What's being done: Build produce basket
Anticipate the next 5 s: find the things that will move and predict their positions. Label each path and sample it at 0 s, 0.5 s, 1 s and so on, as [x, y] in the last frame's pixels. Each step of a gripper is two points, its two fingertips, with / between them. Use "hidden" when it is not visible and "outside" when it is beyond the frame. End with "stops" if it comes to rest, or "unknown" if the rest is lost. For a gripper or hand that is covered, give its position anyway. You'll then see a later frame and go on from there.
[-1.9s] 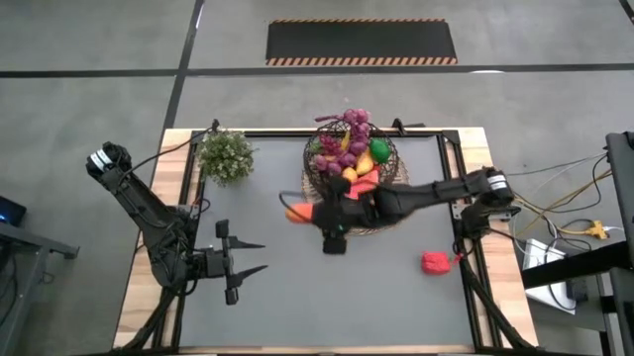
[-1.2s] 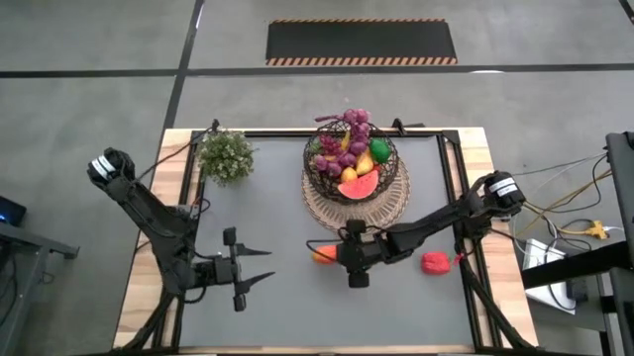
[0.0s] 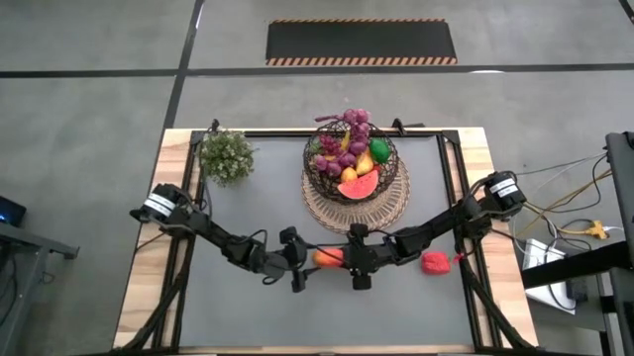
red-orange mango: [329, 257] [330, 256] [330, 256] [330, 258] [335, 263] [340, 244] [341, 192] [342, 140] [340, 130] stops
robot's left gripper: [317, 248]/[321, 267] [318, 251]/[320, 265] [318, 253]/[320, 263] [318, 253]/[321, 268] [315, 252]/[316, 270] [311, 250]/[310, 271] [297, 224]/[300, 246] [286, 216]/[290, 237] stops
robot's right gripper: [339, 264]/[339, 252] [339, 266]/[339, 250] [336, 265]/[337, 249] [337, 262]/[337, 252] [344, 269]/[343, 258] [349, 252]/[349, 241] [337, 178]/[339, 167] [344, 142]/[352, 136] [340, 140]/[347, 134] stops

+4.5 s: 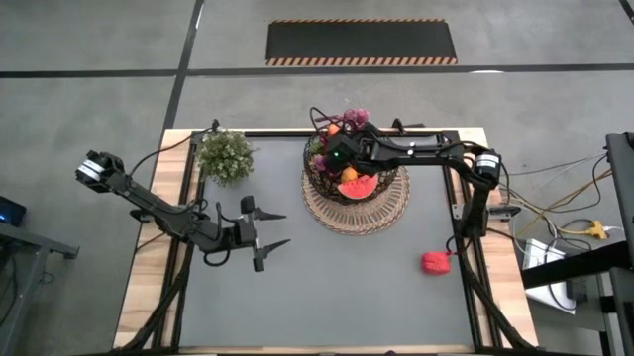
robot's left gripper: [286, 218]/[290, 238] [286, 218]/[290, 238] [286, 218]/[290, 239] [286, 218]/[290, 239] [286, 218]/[290, 239] [286, 218]/[290, 239] [286, 218]/[290, 239] [286, 218]/[290, 239] [298, 231]/[302, 250] [310, 238]/[314, 256] [307, 227]/[312, 247]
robot's right gripper: [339, 143]/[348, 135] [339, 142]/[351, 132] [347, 136]/[348, 134] [352, 132]/[352, 132] [349, 136]/[349, 136] [348, 132]/[348, 132] [347, 136]/[347, 136] [345, 133]/[345, 133] [319, 164]/[319, 164] [321, 188]/[321, 188] [372, 241]/[372, 241]

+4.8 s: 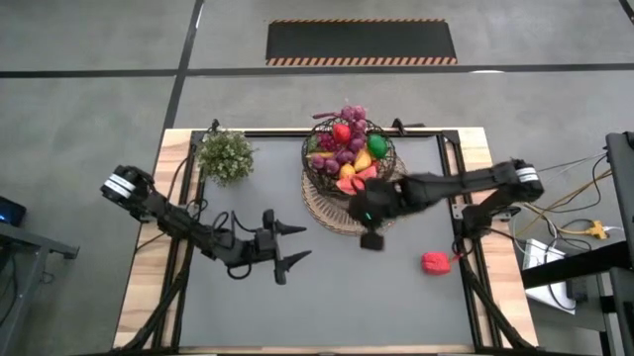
red bell pepper: [435, 263] hidden hidden hidden hidden hidden hidden hidden [394, 270] [354, 239] [340, 202]
robot's left gripper: [307, 230]/[311, 250] [307, 226]/[312, 246] [309, 219]/[315, 239] [310, 218]/[316, 238] [310, 218]/[316, 238] [310, 218]/[316, 239] [310, 218]/[316, 239] [310, 218]/[316, 239] [310, 218]/[316, 238] [306, 212]/[314, 232] [293, 196]/[304, 215]
robot's right gripper: [356, 217]/[356, 217] [382, 261]/[382, 261] [410, 231]/[410, 231] [418, 241]/[423, 237] [427, 262]/[433, 243] [438, 269]/[437, 247] [437, 271]/[436, 249] [433, 271]/[432, 257] [399, 282]/[399, 267] [357, 246]/[363, 231] [332, 215]/[335, 199]

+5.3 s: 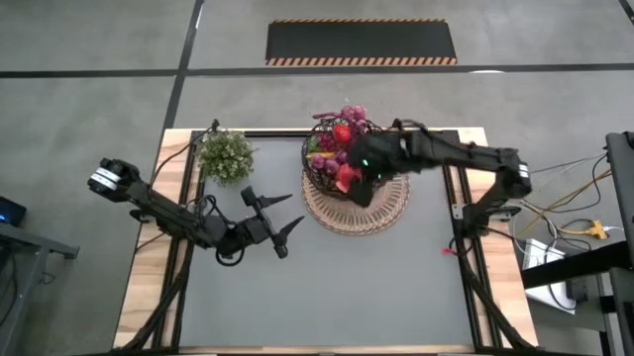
red bell pepper: [350, 177] hidden [364, 161] stops
robot's left gripper: [293, 196]/[303, 215] [293, 197]/[303, 215] [292, 196]/[303, 214] [292, 196]/[303, 214] [292, 196]/[303, 214] [293, 196]/[303, 214] [301, 276]/[294, 297] [294, 244]/[292, 252] [266, 225]/[266, 225] [248, 210]/[248, 210] [246, 209]/[246, 209]
robot's right gripper: [349, 183]/[355, 170] [375, 169]/[372, 154] [364, 165]/[359, 152] [363, 162]/[359, 149] [363, 164]/[359, 147] [364, 172]/[363, 152] [331, 263]/[323, 238] [341, 248]/[339, 225] [373, 221]/[375, 197] [395, 204]/[401, 181] [408, 198]/[416, 175]

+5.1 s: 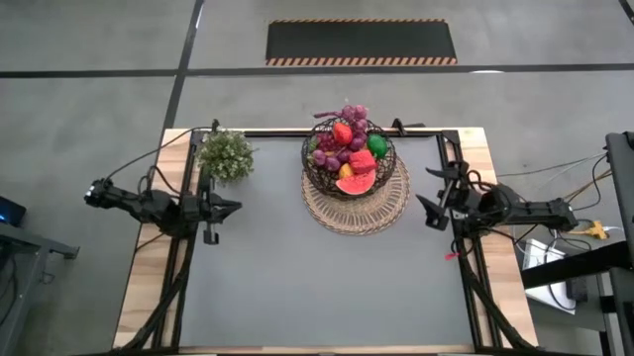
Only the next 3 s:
robot's right gripper: [409, 197]/[417, 174] [405, 197]/[411, 174] [397, 206]/[402, 185] stops

